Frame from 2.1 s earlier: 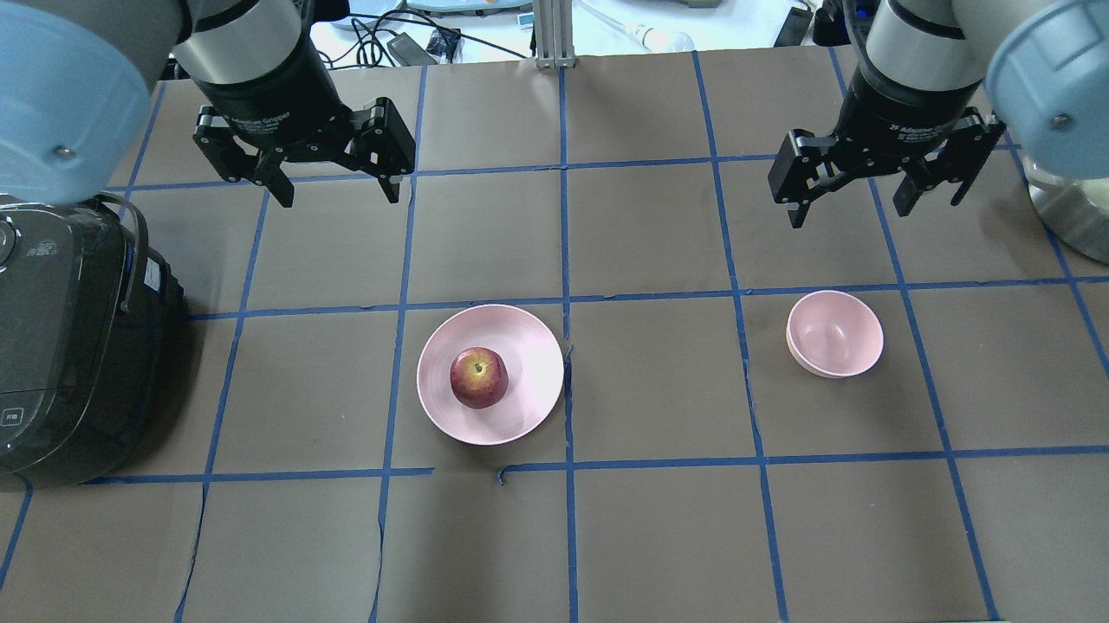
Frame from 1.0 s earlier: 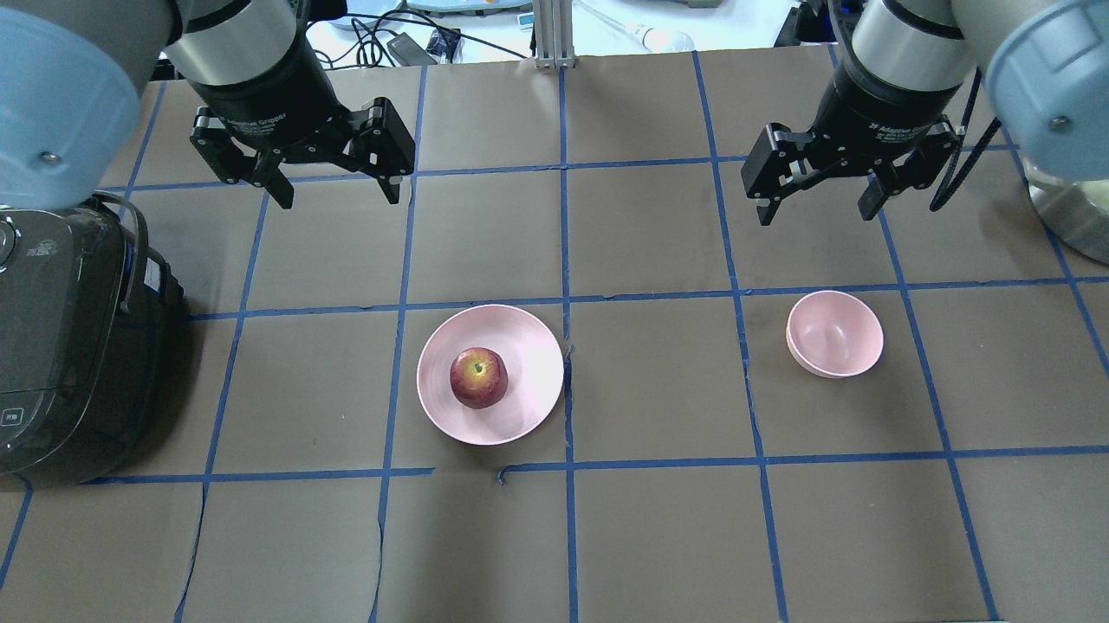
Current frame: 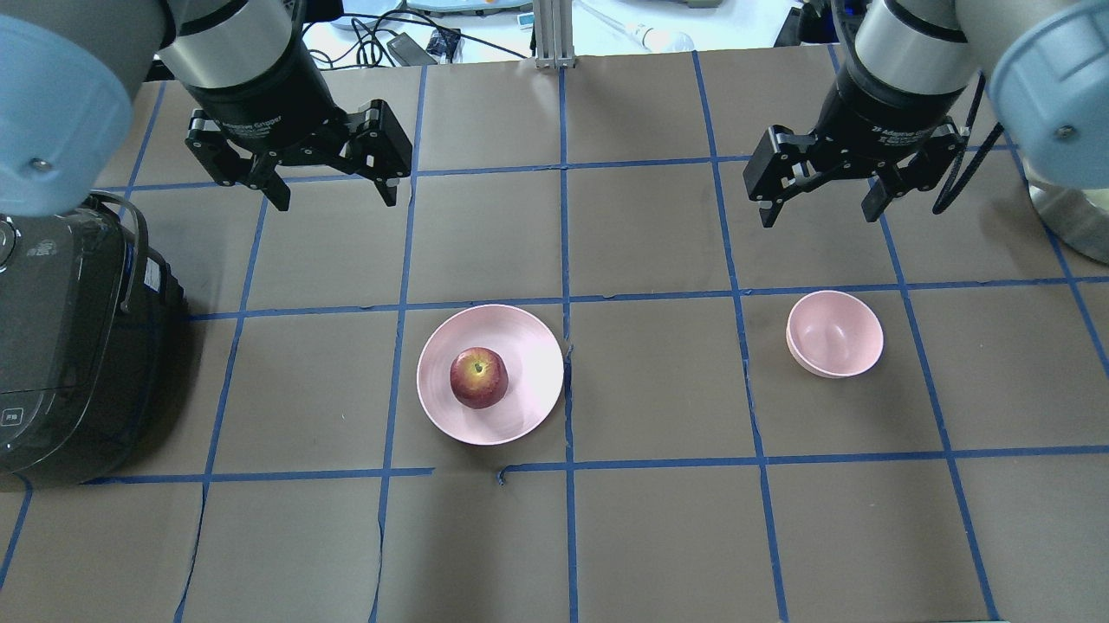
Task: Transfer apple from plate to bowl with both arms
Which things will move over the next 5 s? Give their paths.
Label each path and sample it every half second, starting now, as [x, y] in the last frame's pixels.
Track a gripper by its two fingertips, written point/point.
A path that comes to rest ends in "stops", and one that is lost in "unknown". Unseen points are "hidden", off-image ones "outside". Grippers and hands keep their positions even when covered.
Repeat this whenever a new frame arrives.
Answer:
red apple: [478, 377] [478, 377] [478, 377] [478, 377] [478, 377] [479, 378] [483, 367] [488, 340] [487, 296] [465, 257] [463, 253]
small pink bowl: [834, 334] [834, 334] [834, 334] [834, 334] [834, 334] [834, 334] [834, 334] [834, 334] [834, 334] [829, 331] [742, 312]
robot's left gripper: [294, 205]/[391, 200] [300, 211]/[397, 206] [329, 222]/[420, 215] [403, 286]/[480, 277] [439, 347]/[507, 338] [450, 379]/[512, 370] [459, 381]/[512, 374] [463, 328]/[517, 320] [453, 273]/[509, 263] [437, 257]/[493, 245] [437, 256]/[493, 245]
robot's right gripper: [766, 219]/[859, 217] [762, 217]/[856, 223] [762, 215]/[856, 221] [764, 213]/[858, 218] [803, 213]/[890, 214] [824, 253]/[898, 254] [835, 319]/[899, 317] [838, 347]/[898, 348] [853, 352]/[874, 352] [854, 332]/[858, 333] [776, 316]/[780, 317]

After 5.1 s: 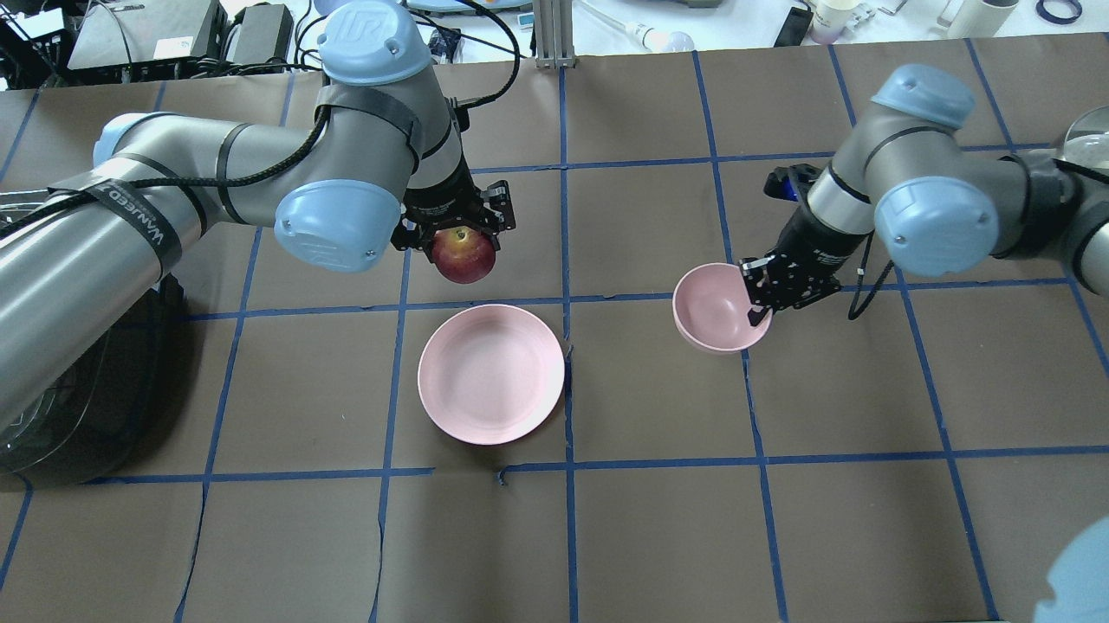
red apple: [463, 253] [466, 253] [475, 257] [507, 268] [570, 285] [658, 308] [666, 329] [668, 336] [667, 342] stops
small pink bowl: [723, 308] [670, 332] [663, 337] stops
robot's left gripper: [437, 257]/[493, 245] [438, 259]/[495, 246] [442, 262]/[498, 247] [483, 280]/[535, 257] [581, 308]/[627, 276] [638, 324]/[681, 290] [640, 342]/[683, 310] [637, 345]/[682, 314] [625, 320]/[685, 288] [577, 273]/[653, 247] [447, 258]/[539, 243]
robot's right gripper: [754, 319]/[757, 320] [696, 344]/[699, 344] [688, 334]/[719, 338] [744, 268]/[812, 270] [798, 196]/[877, 200] [808, 201]/[888, 206] [811, 200]/[892, 205] [813, 195]/[896, 200] [809, 191]/[893, 196] [773, 199]/[859, 198] [768, 203]/[857, 200]

